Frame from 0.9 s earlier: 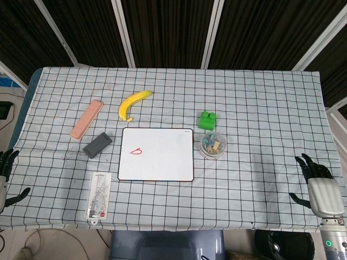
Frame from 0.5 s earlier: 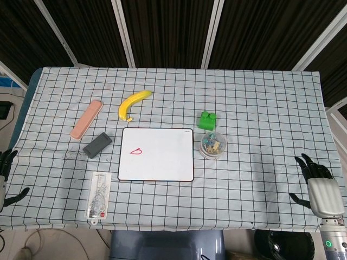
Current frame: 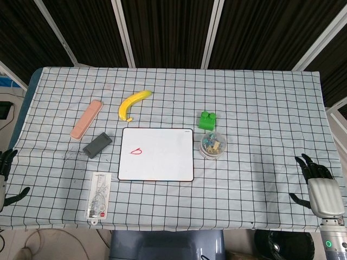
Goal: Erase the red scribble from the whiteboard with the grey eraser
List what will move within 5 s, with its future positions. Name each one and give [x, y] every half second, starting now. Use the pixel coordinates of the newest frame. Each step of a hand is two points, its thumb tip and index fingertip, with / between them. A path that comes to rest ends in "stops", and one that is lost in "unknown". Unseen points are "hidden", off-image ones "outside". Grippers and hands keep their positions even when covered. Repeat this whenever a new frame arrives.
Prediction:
grey eraser: [98, 145] [98, 145] [98, 145] [98, 145] [98, 145] [98, 145] [98, 145] [96, 145] [103, 143] [117, 143] [123, 142]
left robot hand: [29, 188]/[17, 151] [41, 179]/[27, 141] [62, 165]/[46, 129] [90, 156]/[76, 122] [106, 157]/[96, 124] [103, 156]/[93, 129] [103, 156]/[96, 134] [101, 153]/[95, 135] [106, 151]/[102, 134] [117, 152]/[118, 134] [123, 150]/[126, 132]

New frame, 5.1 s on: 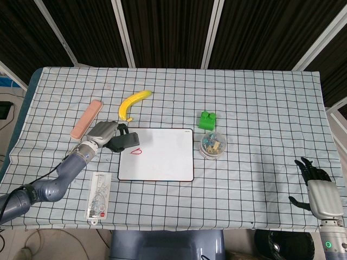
grey eraser: [124, 141] [132, 145] [135, 145] [138, 147] [140, 153] [137, 150] [130, 136] [109, 141] [87, 155] [79, 156] [79, 156]
left robot hand: [124, 149]/[127, 132] [132, 152]/[137, 136] [134, 152]/[139, 137] [137, 154]/[142, 139] [139, 161]/[145, 146] [136, 157]/[142, 142] [130, 144]/[134, 128] [110, 149]/[114, 132] [87, 163]/[92, 147] [79, 164]/[86, 142] [76, 168]/[85, 136]

